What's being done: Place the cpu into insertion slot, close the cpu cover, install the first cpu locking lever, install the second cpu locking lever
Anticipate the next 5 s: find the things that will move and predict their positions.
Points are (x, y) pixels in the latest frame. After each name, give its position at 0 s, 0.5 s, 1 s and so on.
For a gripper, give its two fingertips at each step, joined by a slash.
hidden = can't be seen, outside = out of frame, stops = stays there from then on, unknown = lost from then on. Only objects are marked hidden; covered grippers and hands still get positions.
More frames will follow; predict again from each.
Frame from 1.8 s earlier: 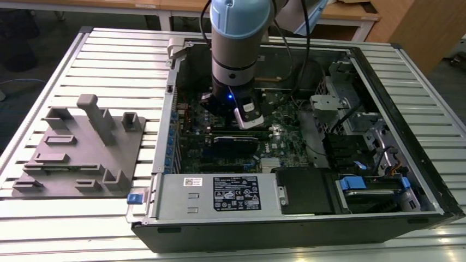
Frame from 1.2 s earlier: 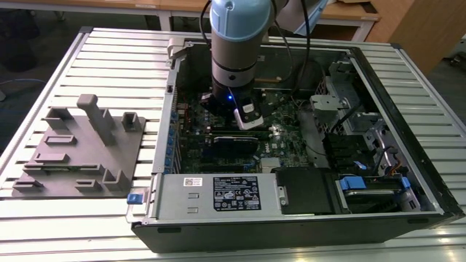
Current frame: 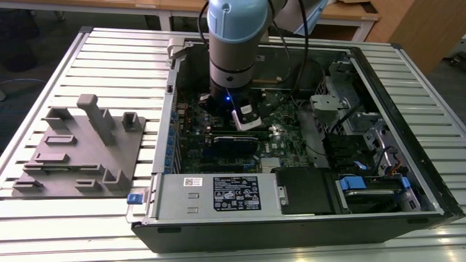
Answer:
gripper: (227, 127)/(227, 127) (227, 127)/(227, 127) (227, 127)/(227, 127) (227, 125)/(227, 125) (228, 122)/(228, 122) (228, 120)/(228, 120) (228, 119)/(228, 119) (230, 119)/(230, 119) (236, 119)/(235, 119) (240, 119)/(239, 119) (240, 118)/(239, 118)

